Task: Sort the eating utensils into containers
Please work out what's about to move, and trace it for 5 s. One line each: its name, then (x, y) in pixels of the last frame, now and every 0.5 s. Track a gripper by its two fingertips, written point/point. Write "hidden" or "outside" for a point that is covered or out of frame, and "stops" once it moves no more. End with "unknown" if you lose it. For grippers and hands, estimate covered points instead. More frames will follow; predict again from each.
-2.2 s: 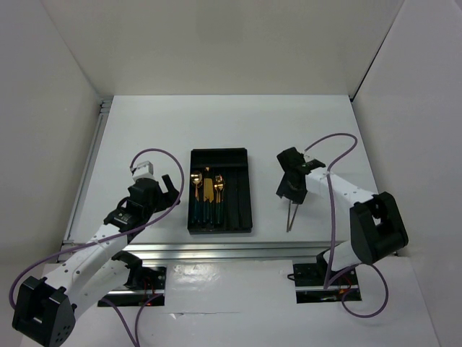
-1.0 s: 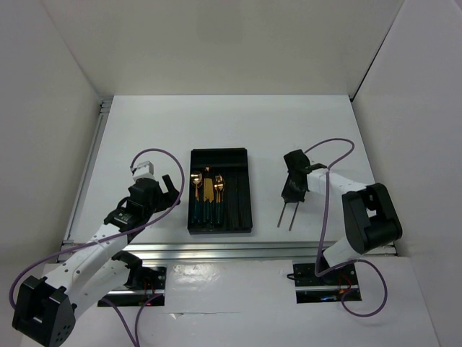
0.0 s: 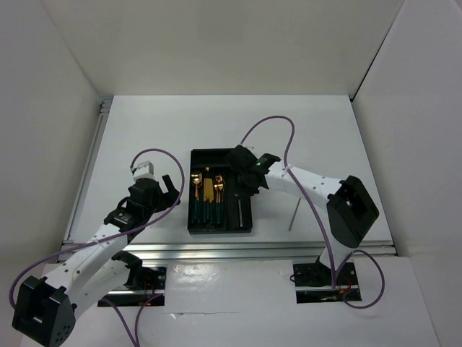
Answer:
silver chopstick: (239, 197) (233, 196) (230, 198) stops
silver chopstick: (297, 205) (297, 205) (297, 205) (297, 205) (297, 205) (297, 205) (297, 205) (297, 205) (297, 204) (294, 202) (286, 194)
robot's left gripper: (156, 199)/(178, 192) (156, 199)/(178, 192) (156, 199)/(178, 192) (156, 199)/(178, 192) (156, 199)/(178, 192) (156, 199)/(178, 192) (157, 199)/(178, 193) (157, 198)/(178, 192) (157, 198)/(178, 192) (160, 196)/(182, 192) (162, 191)/(183, 188)
robot's right gripper: (240, 195)/(240, 195) (234, 194)/(234, 194) (232, 196)/(232, 196) (231, 199)/(231, 199) (228, 201)/(233, 201) (223, 193)/(242, 194) (274, 175)/(297, 186) (286, 200)/(305, 211) (287, 208)/(297, 214) (289, 211)/(292, 213) (286, 209)/(286, 209)

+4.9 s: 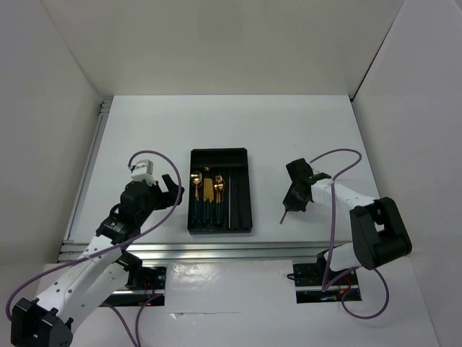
silver chopstick: (292, 199) (265, 176) (235, 189) (232, 191) (230, 196) (230, 199) (232, 200) stops
robot's left gripper: (161, 191)/(182, 188) (167, 171)/(188, 169) (171, 156)/(194, 159) (168, 156)/(192, 158) (168, 156)/(192, 157) (169, 157)/(192, 158) (170, 158)/(193, 159) (171, 158)/(194, 160) (169, 160)/(191, 161) stops
robot's right gripper: (288, 209)/(288, 209) (264, 184)/(264, 184) (236, 198)/(236, 198) (232, 199)/(232, 199) (232, 205)/(232, 205) (231, 207)/(231, 207) (232, 208)/(232, 208) (230, 213)/(235, 213) (220, 199)/(241, 200) (228, 179)/(250, 181) (244, 182)/(245, 182)

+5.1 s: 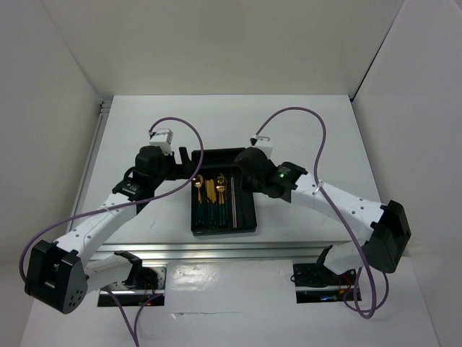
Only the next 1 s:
robot's right gripper: (243, 182)/(246, 182) (241, 172)/(268, 174) (252, 161)/(280, 164)

